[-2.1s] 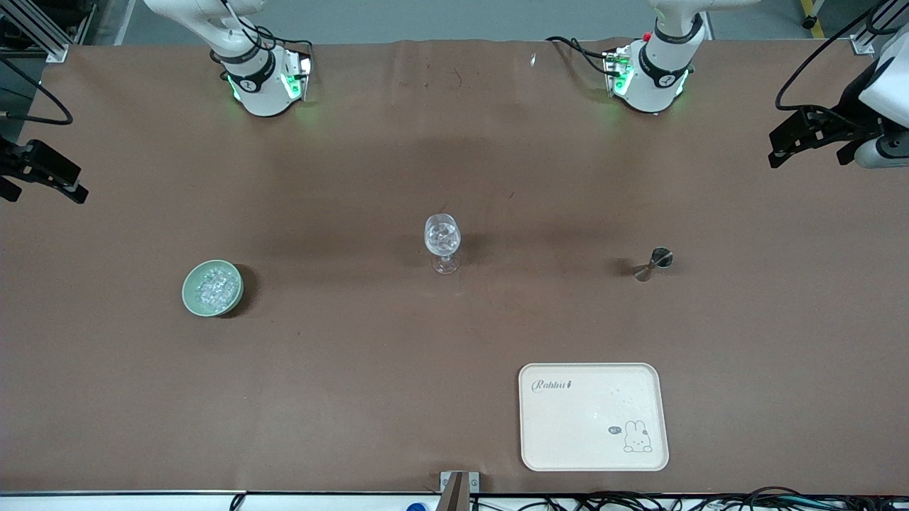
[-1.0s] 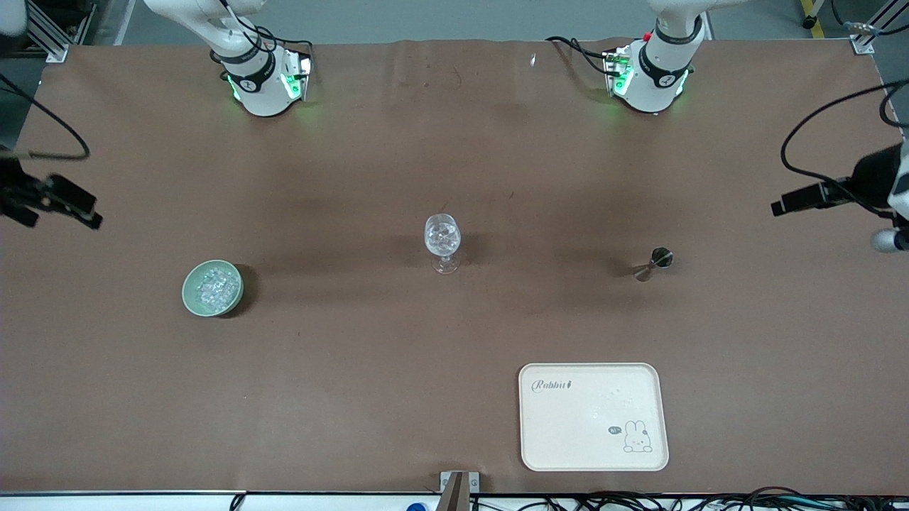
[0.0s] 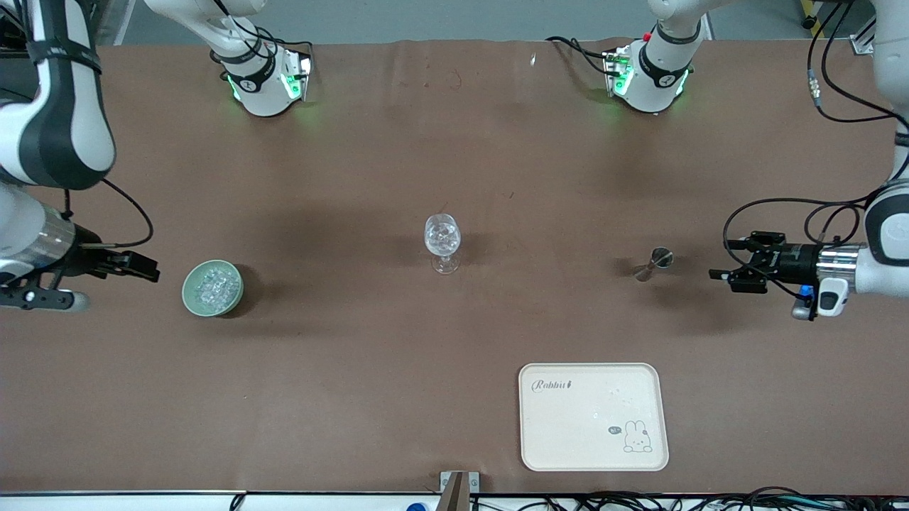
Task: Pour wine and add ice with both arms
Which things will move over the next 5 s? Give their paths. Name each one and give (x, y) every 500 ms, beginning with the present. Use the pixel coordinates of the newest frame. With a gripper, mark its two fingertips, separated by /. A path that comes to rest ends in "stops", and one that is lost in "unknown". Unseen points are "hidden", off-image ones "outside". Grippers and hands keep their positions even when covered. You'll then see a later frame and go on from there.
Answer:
steel jigger: (655, 264) (655, 264) (655, 264) (655, 264) (655, 264) (655, 264) (655, 264) (654, 264) (648, 265) (632, 265) (585, 257)
robot's left gripper: (711, 273)/(724, 245) (679, 281)/(686, 253) (665, 284)/(669, 258) (659, 284)/(662, 260) (653, 281)/(656, 258) (651, 280)/(654, 259) (650, 278)/(652, 259) (645, 275)/(648, 259) (645, 271)/(646, 264) (625, 275)/(626, 267) (587, 278)/(590, 269)
robot's right gripper: (106, 273)/(154, 276) (140, 282)/(183, 285) (171, 282)/(208, 285) (187, 288)/(217, 290) (194, 288)/(219, 290) (198, 287)/(220, 289) (202, 292)/(213, 293) (160, 294)/(173, 296) (120, 291)/(134, 292) (110, 294)/(125, 296) (94, 295)/(109, 296)

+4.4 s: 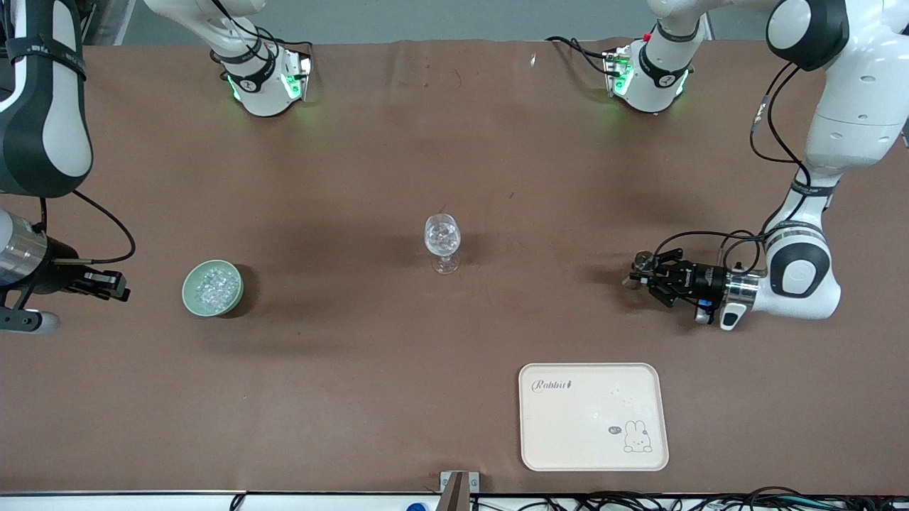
steel jigger: (639, 267) (593, 258) (546, 249) (509, 240) (478, 229) (458, 220) (452, 219) (450, 219) (449, 219) (468, 238) (505, 269)
robot's left gripper: (631, 275)/(632, 267) (597, 279)/(599, 270) (541, 266)/(544, 257) (496, 251)/(498, 241) (479, 240)/(482, 230) (473, 234)/(475, 225) (469, 232)/(471, 223) (469, 231)/(472, 222) (471, 236)/(473, 227) (460, 225)/(463, 216) (514, 281)/(516, 270)
robot's right gripper: (110, 294)/(125, 295) (98, 298)/(114, 299) (75, 274)/(92, 275) (73, 223)/(91, 223) (79, 212)/(97, 212) (79, 212)/(97, 212) (80, 211)/(98, 211) (91, 203)/(108, 203) (86, 203)/(103, 203) (88, 204)/(104, 205) (169, 218)/(185, 218)

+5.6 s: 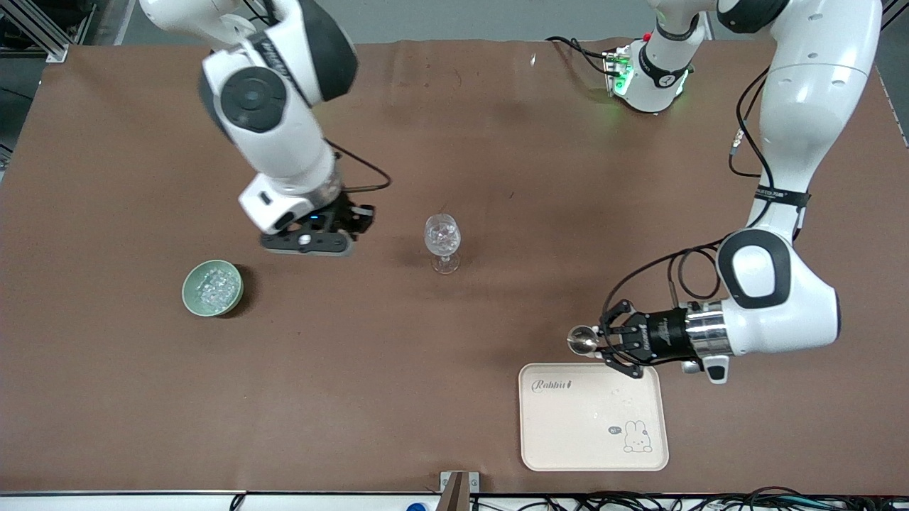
steel jigger: (582, 341) (603, 357) (610, 381) (620, 398) (629, 408) stops
robot's left gripper: (582, 350)/(581, 339) (598, 367)/(596, 357) (608, 389)/(605, 379) (625, 410)/(620, 401) (626, 417)/(621, 408) (632, 423)/(620, 404) (652, 430)/(632, 391) (699, 397)/(697, 357) (721, 359)/(749, 327) (767, 298)/(818, 281) (774, 225)/(836, 217)
robot's right gripper: (340, 235)/(354, 235) (411, 227)/(424, 227) (438, 228)/(451, 227) (435, 231)/(447, 230) (418, 230)/(454, 229) (342, 263)/(391, 263) (150, 290)/(202, 294) (34, 244)/(92, 247) outside/(61, 198) (9, 181)/(72, 184) (8, 178)/(70, 181)

